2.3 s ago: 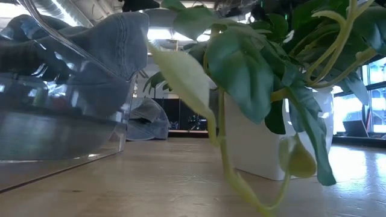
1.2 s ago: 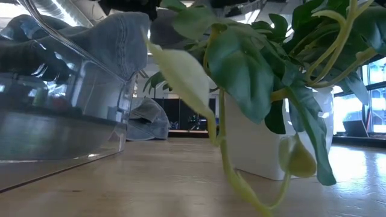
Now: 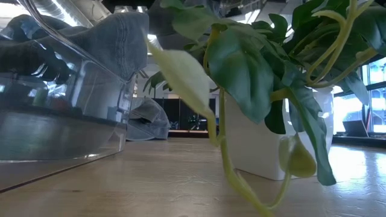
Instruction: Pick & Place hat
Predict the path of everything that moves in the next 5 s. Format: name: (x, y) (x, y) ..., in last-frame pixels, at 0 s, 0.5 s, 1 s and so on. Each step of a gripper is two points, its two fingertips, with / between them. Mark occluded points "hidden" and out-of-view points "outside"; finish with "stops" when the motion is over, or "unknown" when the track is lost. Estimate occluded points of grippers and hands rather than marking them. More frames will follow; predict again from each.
blue denim cap: (182, 22) (182, 12) (187, 2) hidden hidden hidden (82, 21) (87, 21) (87, 24) (84, 27) (84, 27)

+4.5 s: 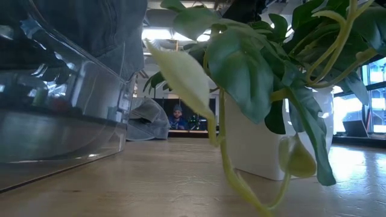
blue denim cap: (145, 116) (145, 116) (145, 116) (145, 116) (145, 116) (145, 116) (145, 116) (145, 116) (145, 115) (150, 89) (165, 45)
black robot gripper: outside outside outside outside outside outside (124, 101)/(146, 100) (136, 103)/(143, 102) (139, 102)/(144, 101) (143, 76)/(148, 75) (158, 27)/(163, 26)

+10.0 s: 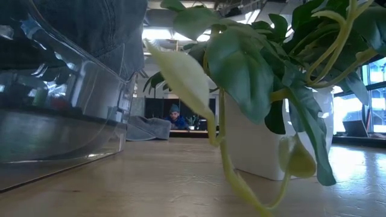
blue denim cap: (84, 27) (84, 27) (84, 27) (84, 27) (84, 27) (84, 27) (84, 27) (84, 27) (92, 28) (95, 31) (93, 33)

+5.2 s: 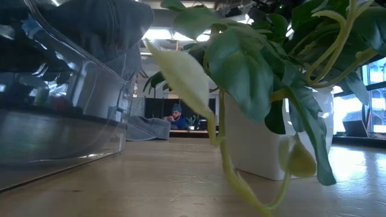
blue denim cap: (93, 33) (93, 33) (93, 33) (99, 37) (100, 38) (101, 41) (103, 46) stops
blue denim cap: hidden hidden hidden (54, 27) (56, 36) (59, 43) (64, 47) (65, 54) stops

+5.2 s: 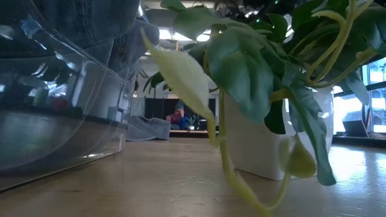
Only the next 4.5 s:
blue denim cap: (144, 129) (144, 129) (144, 129) (156, 99) (172, 62) (181, 36) (180, 28) (180, 22) (182, 25) (187, 30)
black robot gripper: (112, 90)/(135, 92) (114, 108)/(137, 109) (122, 124)/(134, 125) (137, 93)/(145, 92) (154, 50)/(160, 48) (165, 20)/(170, 18) (167, 11)/(172, 9) (170, 4)/(175, 3) (175, 5)/(180, 4) (184, 8)/(189, 6)

